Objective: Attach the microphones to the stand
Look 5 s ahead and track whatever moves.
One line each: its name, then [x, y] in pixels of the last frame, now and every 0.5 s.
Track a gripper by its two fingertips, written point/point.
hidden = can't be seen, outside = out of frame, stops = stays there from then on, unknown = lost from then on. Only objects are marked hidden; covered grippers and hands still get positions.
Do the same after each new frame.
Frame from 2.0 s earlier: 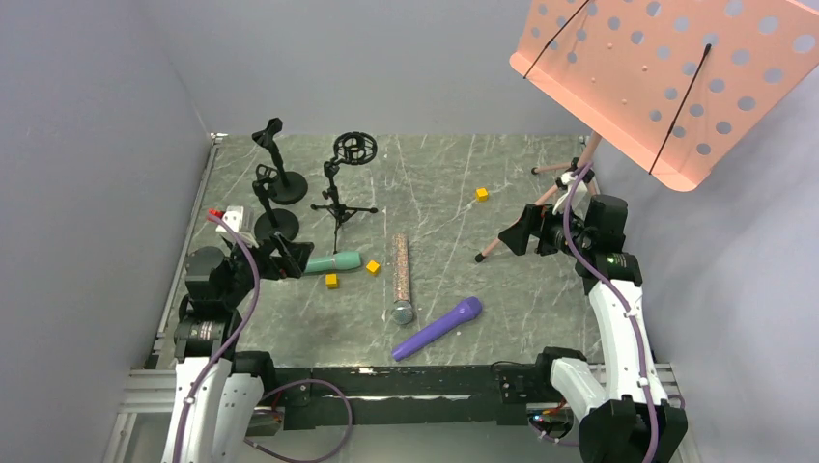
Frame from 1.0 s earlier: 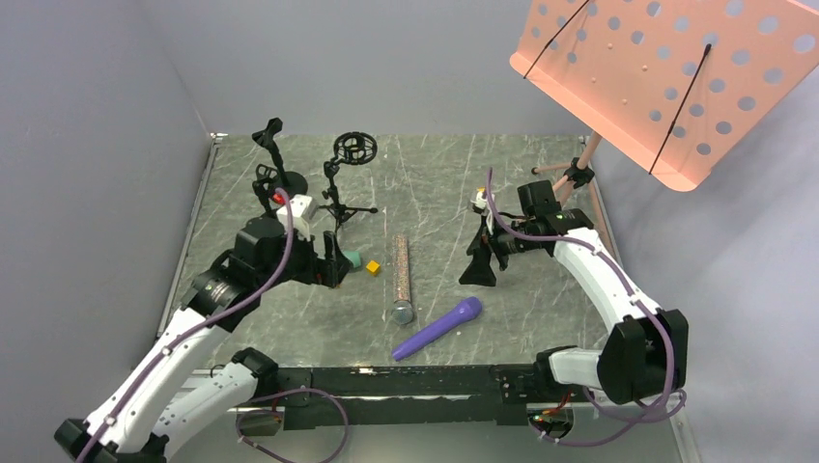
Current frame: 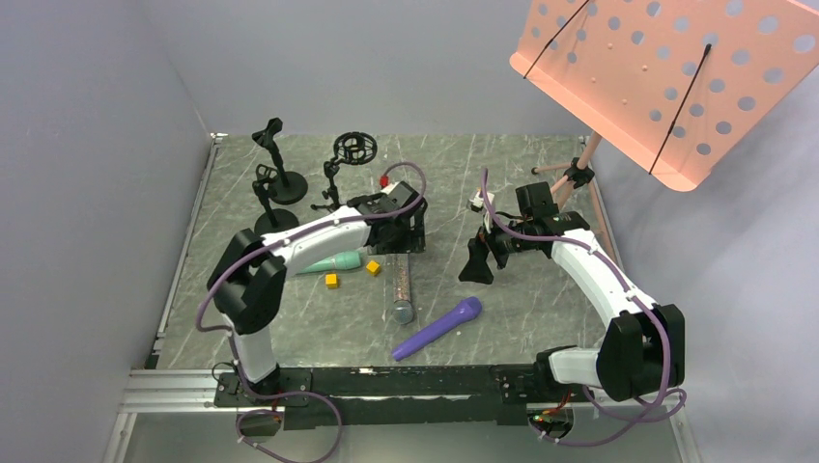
glittery microphone with silver head: [402, 280] [403, 280] [402, 279] [404, 274] [411, 248] [409, 244] [409, 234] [409, 235] [425, 234] [432, 249] [431, 257]
robot's left gripper: [386, 252]/[418, 250] [393, 257]/[418, 257] [395, 258]/[410, 258] [397, 254]/[411, 255] [405, 212]/[419, 211] [401, 212]/[412, 210] [403, 200]/[411, 200] [399, 201]/[406, 201] [349, 212]/[368, 226] [367, 242]/[378, 260] [394, 254]/[401, 269]
robot's right gripper: [459, 277]/[470, 252] [459, 275]/[471, 251] [459, 275]/[471, 251] [458, 276]/[470, 251] [446, 282]/[451, 260] [408, 256]/[413, 242] [402, 253]/[399, 247] [399, 253]/[397, 250] [421, 252]/[424, 242] [441, 268]/[439, 253] [437, 277]/[434, 262]

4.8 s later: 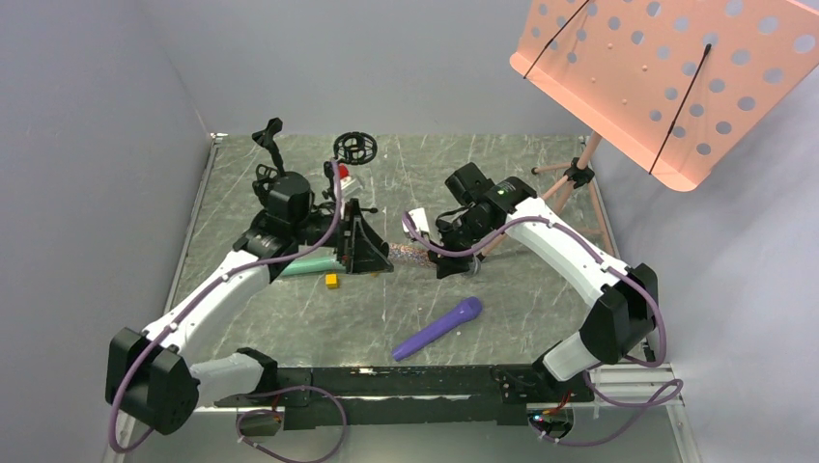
glittery microphone with silver head: [431, 257] [431, 257] [431, 257] [425, 264] [416, 246] [407, 200] [401, 188] [396, 192] [399, 191] [401, 183] [389, 123]
robot's left gripper: [388, 249]/[393, 266] [396, 253]/[407, 266] [401, 253]/[409, 264] [404, 259]/[409, 266] [381, 257]/[387, 260] [375, 209]/[386, 212] [388, 194]/[401, 200] [380, 203]/[394, 209] [386, 206]/[400, 213] [378, 217]/[409, 235] [314, 222]/[348, 237]
robot's right gripper: [437, 276]/[434, 261] [438, 277]/[435, 263] [438, 278]/[434, 264] [439, 282]/[437, 268] [437, 244]/[436, 214] [423, 204]/[433, 199] [408, 166]/[419, 187] [400, 160]/[409, 179] [398, 164]/[404, 178] [397, 163]/[402, 172] [377, 117]/[385, 107]

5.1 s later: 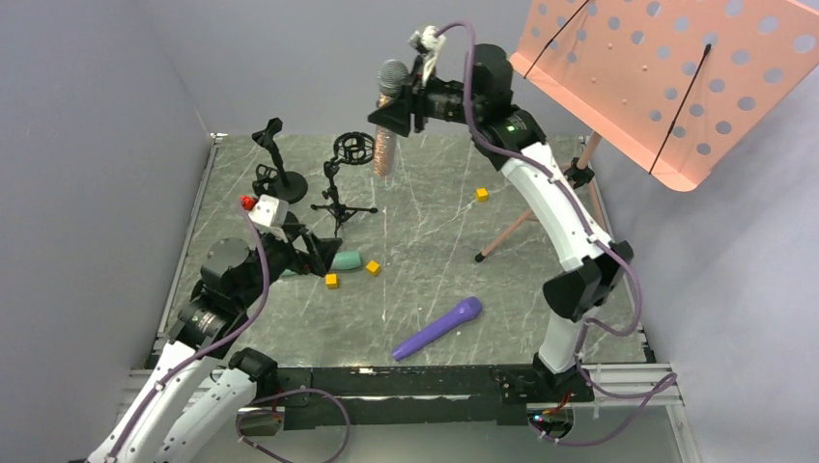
glittery microphone with silver head: [388, 116] [359, 99] [350, 95] [348, 100] [353, 101] [354, 103] [357, 104] [360, 107] [361, 109] [357, 113] [356, 139]
robot's left gripper: [307, 226]/[341, 238] [297, 254]/[332, 261] [297, 257]/[332, 263] [297, 257]/[331, 263] [297, 259]/[331, 265] [298, 259]/[332, 265] [303, 253]/[337, 264] [302, 241]/[336, 256] stops
robot's right gripper: [369, 115]/[377, 103] [341, 97]/[350, 85] [332, 93]/[341, 80] [331, 100]/[340, 88] [337, 98]/[347, 86] [338, 102]/[348, 90] [340, 103]/[351, 92] [340, 105]/[351, 94] [344, 112]/[355, 104] [338, 113]/[350, 105] [340, 141]/[350, 133]

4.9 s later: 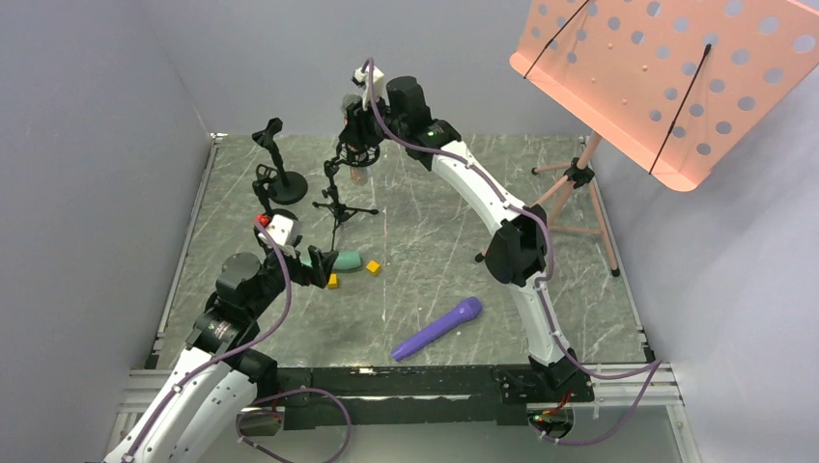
glittery microphone with silver head: [356, 138] [354, 143] [354, 143] [354, 143] [354, 143] [354, 143] [354, 143] [354, 143] [354, 143] [364, 139] [416, 109]
black tripod stand with ring mount: [344, 187] [344, 187] [344, 187] [344, 187] [344, 187] [344, 187] [344, 187] [344, 187] [344, 187] [351, 184] [402, 155]
robot's left gripper: [302, 237]/[336, 251] [303, 239]/[337, 252] [303, 239]/[337, 252] [306, 238]/[339, 251] [303, 229]/[336, 239] [301, 196]/[329, 201] [310, 191]/[334, 200] [327, 185]/[340, 196] [333, 177]/[339, 182] [344, 177]/[344, 177] [395, 142]/[395, 142]
robot's right gripper: [340, 139]/[350, 131] [339, 145]/[350, 137] [332, 154]/[352, 135] [343, 148]/[363, 128] [376, 141]/[395, 120] [412, 236]/[417, 207] [426, 260]/[424, 230] [428, 265]/[425, 234] stops

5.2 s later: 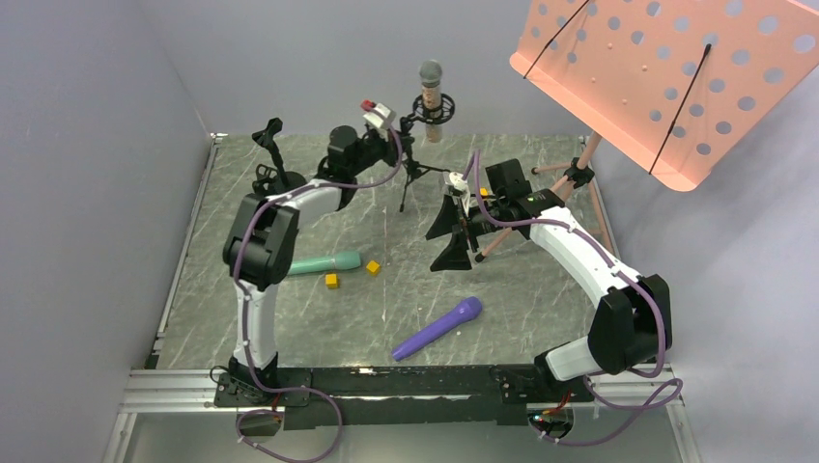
glittery microphone with silver head: [433, 100] [452, 101] stops
black tripod stand with ring mount: [418, 146] [432, 148] stops
short black round-base stand: [273, 214] [273, 214] [273, 214] [273, 214] [273, 214] [273, 214] [273, 214] [275, 212] [287, 209] [347, 214] [396, 224]
robot's left gripper: [412, 136]/[412, 137] [429, 135]/[432, 137] [419, 139]/[433, 149] [374, 141]/[403, 157] [277, 179]/[312, 183] [235, 198]/[267, 193] [249, 191]/[268, 190] [257, 187]/[265, 188] [265, 182]/[273, 184] [319, 164]/[326, 169] [390, 193]/[395, 199]

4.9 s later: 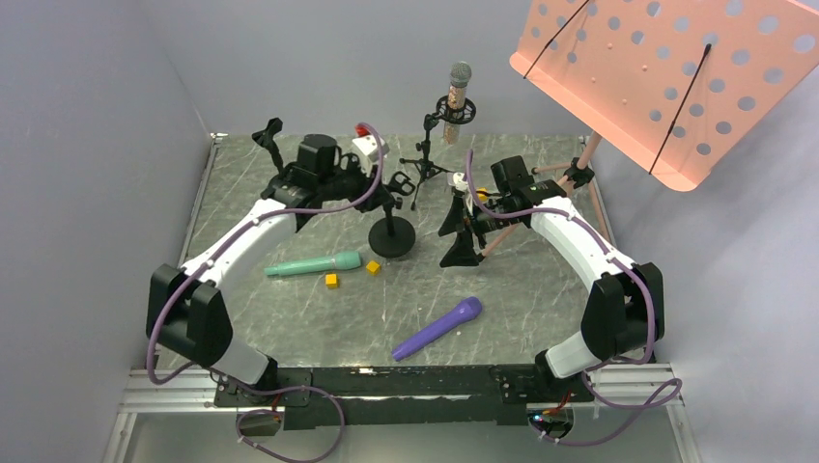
short black round-base stand: [393, 221] [406, 237] stops
robot's left gripper: [387, 191]/[392, 196] [406, 207]/[411, 212] [402, 211]/[410, 220] [374, 198]/[401, 222] [368, 252]/[392, 271] [409, 305]/[422, 337] [425, 307]/[437, 339] [376, 234]/[394, 252] [393, 212]/[402, 230] [403, 214]/[408, 227] [406, 216]/[408, 223]
robot's right gripper: [440, 263]/[439, 234] [440, 264]/[439, 235] [441, 264]/[439, 235] [442, 263]/[441, 234] [446, 260]/[446, 231] [450, 255]/[452, 227] stops

